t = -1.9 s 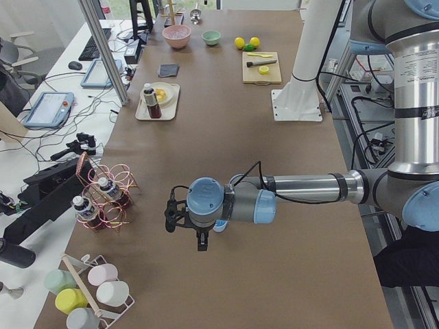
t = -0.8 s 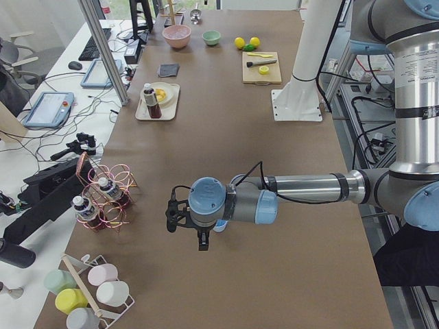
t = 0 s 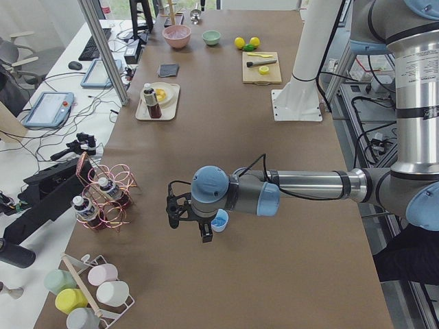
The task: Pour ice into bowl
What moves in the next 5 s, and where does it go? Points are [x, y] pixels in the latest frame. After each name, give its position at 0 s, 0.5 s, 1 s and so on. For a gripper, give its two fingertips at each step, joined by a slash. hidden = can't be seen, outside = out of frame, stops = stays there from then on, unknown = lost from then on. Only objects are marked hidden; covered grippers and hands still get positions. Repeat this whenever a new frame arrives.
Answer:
green bowl: [211, 38] [211, 38] [211, 38] [211, 38] [211, 38] [211, 38] [211, 38] [209, 37] [207, 35] [202, 33] [197, 29]
robot's left gripper: [204, 235]/[200, 209] [201, 230]/[194, 206] [201, 225]/[188, 205] [205, 214]/[189, 197] [210, 208]/[192, 196] [215, 191]/[196, 183] [216, 183]/[196, 180] [222, 195]/[201, 195] [233, 199]/[213, 200] [233, 201]/[213, 202] [228, 203]/[209, 204]
robot's right gripper: [204, 14]/[204, 8] [200, 21]/[201, 15] [200, 28]/[200, 22] [204, 33]/[203, 27] [209, 35]/[208, 29] [212, 37]/[211, 31] [213, 37]/[212, 33] [211, 36]/[211, 36] [207, 34]/[207, 34] [202, 28]/[202, 28] [197, 23]/[197, 23]

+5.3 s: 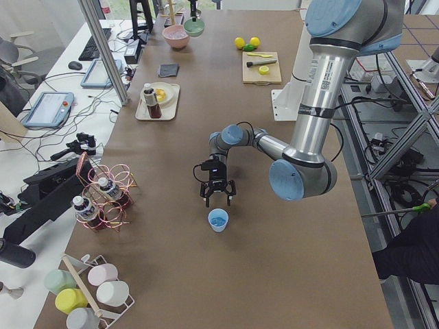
light blue cup: [218, 220] [218, 220] [217, 221] [218, 222] [218, 223] [215, 218] [210, 211] [205, 204] [201, 196] [198, 188] [196, 168]
green bowl: [194, 27] [191, 40] [189, 52] [194, 68] [199, 83] [202, 94] [204, 102] [206, 111] [205, 113] [202, 113] hidden
robot's left gripper: [228, 206]/[208, 208] [227, 211]/[208, 212] [226, 219]/[207, 220] [228, 226]/[209, 228] [229, 229]/[210, 231] [226, 233]/[210, 233] [220, 227]/[205, 227] [213, 213]/[199, 212] [209, 204]/[194, 203] [207, 200]/[192, 199] [203, 177]/[189, 176]
robot's right gripper: [195, 24]/[195, 23] [192, 33]/[192, 32] [192, 47]/[192, 47] [197, 63]/[198, 62] [204, 78]/[205, 77] [201, 92]/[201, 91] [203, 101]/[203, 101] [207, 107]/[208, 106] [203, 104]/[204, 102] [198, 101]/[201, 93] [185, 74]/[188, 65]

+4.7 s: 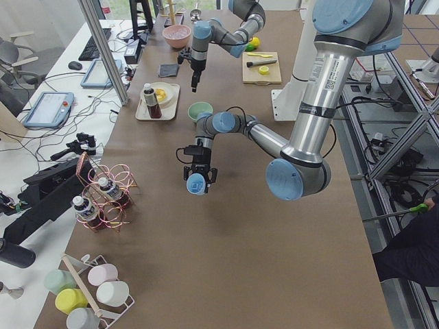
light blue cup: [196, 184] [196, 154] [197, 131] [199, 113] [200, 94] [198, 94] [199, 96] [202, 97] [205, 99] [202, 99] [199, 98]
robot's left gripper: [205, 193]/[191, 192] [203, 163]/[189, 161] [207, 136]/[195, 132] [211, 106]/[201, 101] [206, 101]/[197, 94] [203, 102]/[194, 95] [202, 99]/[192, 92] [204, 94]/[194, 88] [210, 98]/[199, 93] [212, 98]/[202, 94] [205, 95]/[195, 91]
robot's right gripper: [194, 92]/[197, 83] [181, 59]/[182, 51] [183, 35]/[183, 28] [191, 20]/[191, 14] [199, 13]/[199, 7] [203, 11]/[203, 5] stops

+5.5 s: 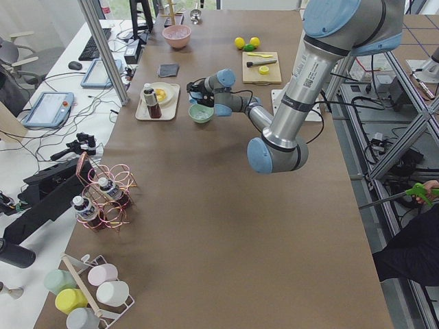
light blue cup: [195, 97] [187, 110] [179, 124] [182, 159] [192, 194] [202, 212] [211, 229] [214, 233] [215, 234] stops
robot's left gripper: [199, 96]/[188, 92] [190, 104]/[179, 100] [181, 116]/[167, 112] [187, 166]/[172, 163] [206, 213]/[189, 211] [220, 233]/[203, 233] [224, 242]/[207, 242] [222, 243]/[206, 244] [225, 243]/[209, 243] [228, 241]/[208, 241] [229, 236]/[208, 236]
robot's right gripper: [203, 11]/[203, 5] [203, 11]/[204, 6] [204, 11]/[205, 5] [204, 10]/[205, 5] [204, 10]/[205, 5] [193, 13]/[195, 6] [183, 31]/[186, 23] [190, 63]/[194, 54] [202, 90]/[205, 81] [207, 104]/[209, 93] [205, 108]/[207, 97]

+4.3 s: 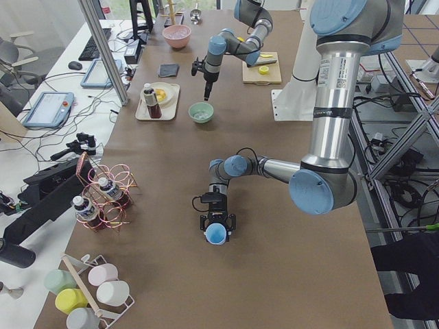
green bowl: [201, 112] [201, 112] [201, 112] [201, 112] hidden hidden hidden [187, 84] [189, 70] [192, 50] [197, 40]
robot's left gripper: [226, 242]/[209, 243] [229, 240]/[208, 240] [229, 223]/[208, 223] [228, 197]/[207, 197] [211, 175]/[191, 174] [186, 188]/[169, 183] [172, 225]/[157, 211] [169, 259]/[156, 236] [170, 266]/[156, 241] [173, 255]/[165, 230] [176, 240]/[170, 215]
robot's right gripper: [206, 101]/[208, 91] [206, 107]/[208, 96] [201, 108]/[203, 97] [198, 110]/[201, 101] [199, 110]/[201, 106] [200, 109]/[200, 108] [194, 100]/[194, 100] [188, 86]/[188, 85] [189, 65]/[189, 64] [191, 47]/[191, 47] [195, 35]/[195, 35]

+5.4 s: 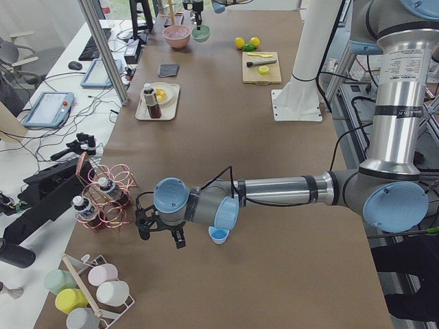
green bowl: [200, 34] [206, 31] [209, 31] [211, 32] stops
robot's left gripper: [179, 240]/[173, 216] [185, 245]/[178, 221] [188, 250]/[186, 224] [186, 249]/[187, 223] [182, 256]/[186, 230] [182, 245]/[185, 219] [185, 242]/[187, 216] [186, 242]/[188, 216] [184, 240]/[186, 214] stops
robot's right gripper: [199, 32]/[199, 32] [205, 30]/[204, 30] [209, 30]/[209, 30] [210, 31]/[210, 31] [209, 33]/[209, 32] [208, 33]/[207, 31] [208, 32]/[206, 28] [204, 25]/[202, 20] [203, 13]/[203, 6] [205, 10]/[206, 3] [208, 11]/[209, 5]

